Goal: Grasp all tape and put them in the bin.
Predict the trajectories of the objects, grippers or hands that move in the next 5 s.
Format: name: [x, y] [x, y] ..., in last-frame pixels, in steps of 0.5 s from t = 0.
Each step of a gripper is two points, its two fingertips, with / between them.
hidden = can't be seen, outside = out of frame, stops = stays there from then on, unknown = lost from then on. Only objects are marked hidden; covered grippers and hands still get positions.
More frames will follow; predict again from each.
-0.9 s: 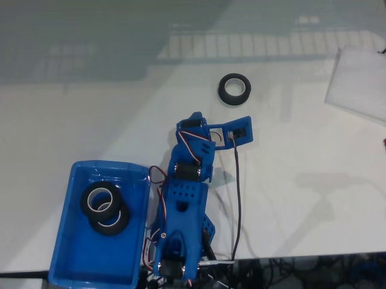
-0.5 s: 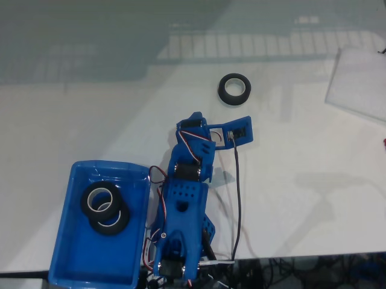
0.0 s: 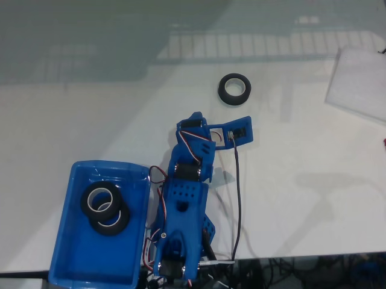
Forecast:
black tape roll: [235, 89] [235, 89] [235, 89] [235, 89] hidden hidden hidden hidden [117, 76] [83, 142] [81, 201]
gripper: [201, 118]/[201, 118] [201, 118]/[201, 118] [201, 118]/[201, 118] [202, 118]/[201, 97] [222, 101]/[229, 77] [231, 103]/[239, 82] [228, 107]/[234, 90] [228, 105]/[229, 102] [172, 68]/[171, 65] [90, 142]/[86, 142] [97, 201]/[93, 202]

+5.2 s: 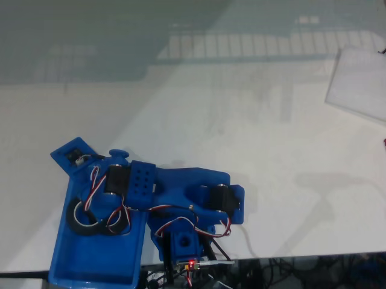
black tape roll: [86, 214] [87, 267] [98, 271] [101, 270] [102, 268] stops
gripper: [100, 204]/[97, 205] [102, 205]/[85, 214] [96, 143]/[94, 143] [161, 101]/[161, 101] [179, 114]/[179, 114] [183, 124]/[183, 124] stops

